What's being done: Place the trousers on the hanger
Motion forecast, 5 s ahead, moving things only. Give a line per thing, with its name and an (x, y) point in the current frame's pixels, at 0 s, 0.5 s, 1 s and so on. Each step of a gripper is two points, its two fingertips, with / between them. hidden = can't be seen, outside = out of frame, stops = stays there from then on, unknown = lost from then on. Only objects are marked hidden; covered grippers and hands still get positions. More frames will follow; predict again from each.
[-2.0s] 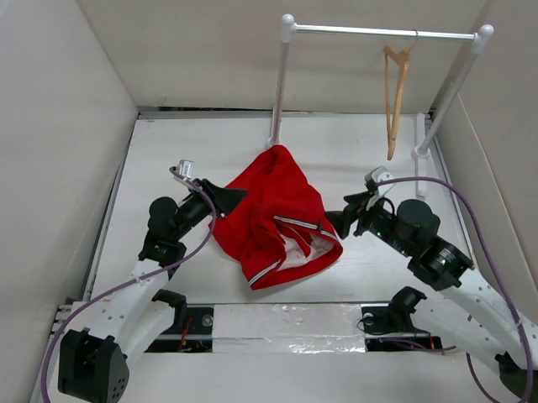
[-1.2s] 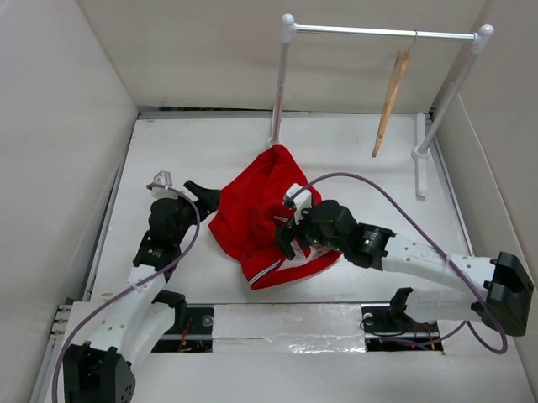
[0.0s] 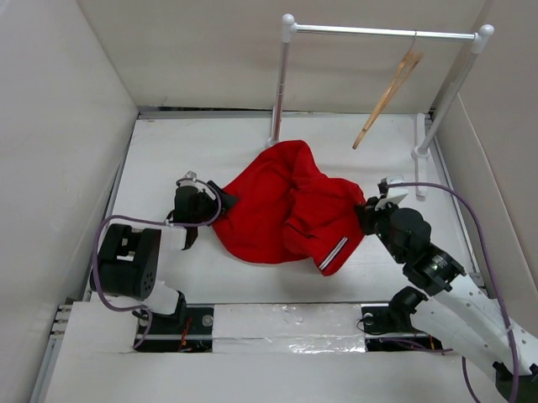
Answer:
red trousers: (285, 210) (285, 204) (281, 221) (284, 238) (279, 238) (278, 238) stops
robot's left gripper: (224, 210)/(237, 199) (217, 172)/(219, 170) (163, 148)/(179, 131) (175, 192)/(191, 175) (147, 206)/(160, 180) (144, 202)/(155, 185) (161, 171)/(162, 169) (140, 201)/(152, 181) (150, 214)/(160, 193) (158, 189)/(159, 187) (163, 141)/(168, 136)
robot's right gripper: (357, 204)/(357, 204) (354, 205)/(354, 205) (376, 189)/(376, 189) (377, 190)/(385, 190) (291, 235)/(297, 230) (288, 245)/(293, 239) (285, 246)/(291, 239) (282, 250)/(290, 240) (283, 253)/(292, 242) (279, 262)/(285, 252) (277, 255)/(284, 245)

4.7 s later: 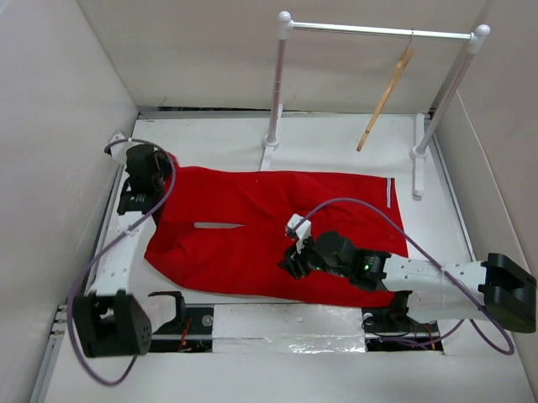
robot's left gripper: (162, 160)/(164, 158) (213, 152)/(221, 146) (195, 154)/(209, 144) (140, 194)/(151, 181) (156, 192)/(161, 186) (174, 166)/(176, 164) (248, 171)/(252, 169) (261, 161)/(275, 156) (200, 200)/(211, 188) (207, 188)/(216, 177) (193, 169)/(194, 167)
robot's right gripper: (277, 263)/(283, 253) (277, 252)/(285, 242) (281, 248)/(281, 248) (279, 250)/(282, 246) (278, 255)/(281, 251) (276, 259)/(278, 255) (285, 247)/(288, 244) (288, 248)/(290, 245) (287, 248)/(289, 246) (285, 252)/(288, 248) (292, 248)/(295, 246)

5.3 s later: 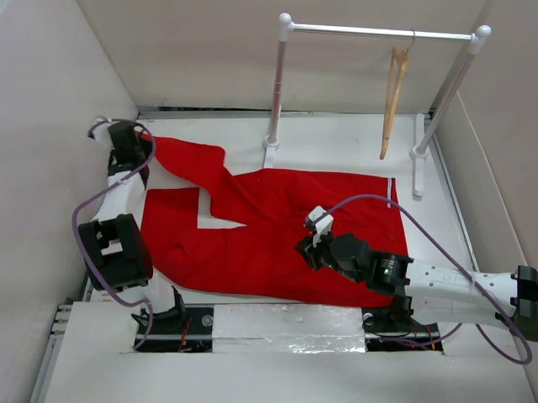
red trousers: (274, 233) (268, 232) (265, 231) (265, 231) (265, 230) (265, 229) (272, 221) (284, 211) stops
robot's left gripper: (145, 145)/(147, 141) (124, 179)/(133, 162) (255, 171)/(257, 170) (282, 208)/(286, 208) (269, 201)/(276, 204) (258, 198)/(266, 200) (253, 200)/(261, 201) (218, 193)/(228, 190) (186, 196)/(187, 194) (165, 202)/(169, 196) (154, 204)/(158, 199)
robot's right gripper: (294, 245)/(296, 243) (307, 232)/(311, 229) (375, 197)/(383, 198) (394, 188)/(412, 198) (386, 190)/(398, 196) (381, 189)/(381, 189) (411, 156)/(411, 156) (414, 157)/(429, 165) (347, 201)/(347, 201) (327, 198)/(327, 198) (330, 198)/(331, 197)

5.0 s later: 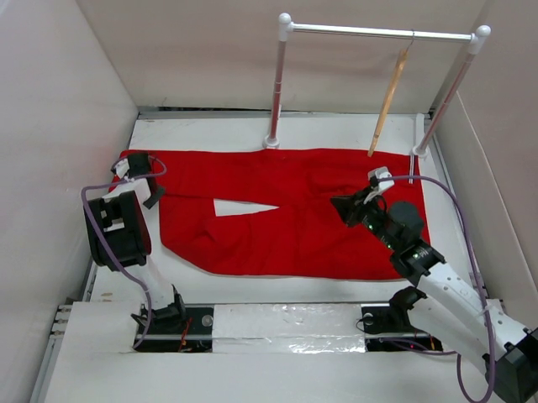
red trousers: (286, 209) (286, 209) (286, 209) (285, 211) (284, 212) (284, 212) (287, 210) (288, 208) (283, 201) stops
robot's left gripper: (154, 204)/(158, 199) (155, 202)/(161, 195) (160, 200)/(162, 199) (153, 208)/(155, 206) (156, 227)/(163, 213) (146, 224)/(155, 206) (147, 200)/(148, 198) (133, 173)/(135, 171) (169, 183)/(171, 182) (183, 190)/(185, 190) (182, 192)/(185, 192)
robot's right gripper: (330, 198)/(331, 197) (325, 202)/(325, 201) (325, 201)/(326, 201) (326, 201)/(327, 200) (327, 200)/(328, 199) (326, 200)/(326, 200) (330, 207)/(340, 203) (355, 213)/(365, 214) (331, 195)/(338, 198) (356, 187)/(363, 189) (356, 195)/(361, 198)

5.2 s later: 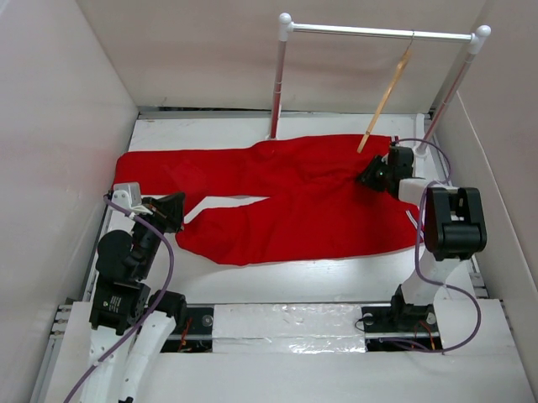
red trousers: (286, 197) (286, 197) (286, 197) (286, 199) (292, 207) (299, 216) (296, 212) (288, 198) (280, 190) (272, 190) (264, 192)
robot's left gripper: (182, 192)/(185, 192) (183, 194)/(185, 194) (178, 201)/(180, 201) (174, 203)/(176, 203) (157, 203)/(159, 203) (131, 202)/(134, 201) (152, 185)/(154, 183) (119, 206)/(121, 204) (108, 168)/(110, 166) (115, 164)/(117, 162) (88, 194)/(90, 192)
robot's right gripper: (357, 179)/(361, 181) (392, 194)/(392, 194) (409, 236)/(416, 245) (408, 242)/(411, 245) (444, 219)/(444, 219) (470, 237)/(470, 237) (459, 203)/(459, 203) (451, 178)/(451, 178) (437, 167)/(437, 167) (432, 160)/(432, 160) (431, 161)/(431, 161)

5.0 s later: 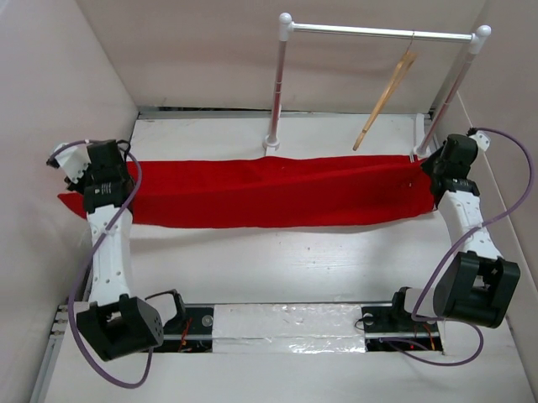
red trousers: (264, 192) (266, 193) (269, 190) (275, 186) (275, 186) (275, 186) (276, 187) (277, 200) (277, 210) stops
robot's left gripper: (88, 195)/(90, 192) (103, 186)/(105, 185) (118, 167)/(119, 166) (115, 160)/(130, 149) (130, 195)/(142, 179) (145, 218)/(159, 194) (157, 205)/(158, 202) (150, 217)/(151, 215) (155, 190)/(161, 182) (242, 184)/(244, 183) (260, 210)/(262, 210)
robot's right gripper: (431, 161)/(431, 161) (426, 163)/(426, 163) (417, 158)/(417, 158) (409, 144)/(426, 156) (414, 186)/(415, 187) (401, 209)/(416, 224) (403, 209)/(403, 209) (416, 227)/(416, 227) (418, 227)/(434, 248) (429, 227)/(429, 227) (388, 194)/(388, 194)

